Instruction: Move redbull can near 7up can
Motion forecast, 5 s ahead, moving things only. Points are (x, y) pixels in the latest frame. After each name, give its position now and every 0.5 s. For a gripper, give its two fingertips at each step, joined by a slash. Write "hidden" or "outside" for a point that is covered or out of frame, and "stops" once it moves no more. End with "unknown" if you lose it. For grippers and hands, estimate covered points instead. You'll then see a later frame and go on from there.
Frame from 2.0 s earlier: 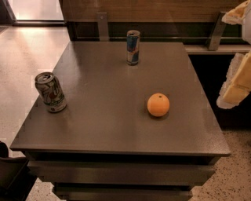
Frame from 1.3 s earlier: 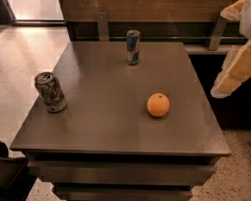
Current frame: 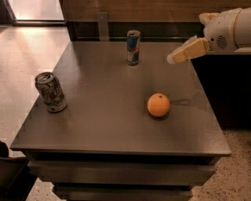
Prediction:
robot gripper: (169, 59)/(200, 17) (157, 58)/(189, 25) (154, 58)/(185, 27) (147, 57)/(177, 29) (140, 55)/(168, 30) (133, 52)/(159, 29) (129, 51)/(154, 29) (124, 49)/(146, 32) (121, 44)/(131, 35) (122, 43)/(128, 37) (123, 43)/(127, 37)

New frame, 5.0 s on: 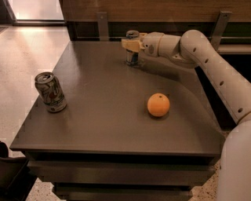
blue and silver Red Bull can: (132, 48) (131, 48) (131, 47) (128, 50) (122, 53) (113, 57) (105, 64) (98, 75) (91, 86) (87, 92) (84, 93)
robot gripper: (123, 43)/(127, 37) (121, 42)/(126, 36) (121, 42)/(126, 35) (117, 44)/(122, 38) (109, 48)/(115, 40) (99, 53)/(105, 44) (89, 59)/(96, 50) (81, 71)/(88, 62) (74, 84)/(81, 73) (69, 89)/(77, 78) (67, 91)/(76, 79)

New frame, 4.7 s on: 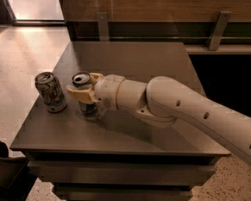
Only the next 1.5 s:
robot gripper: (68, 90)/(76, 80) (66, 91)/(77, 79) (64, 92)/(78, 78) (63, 93)/(79, 77)

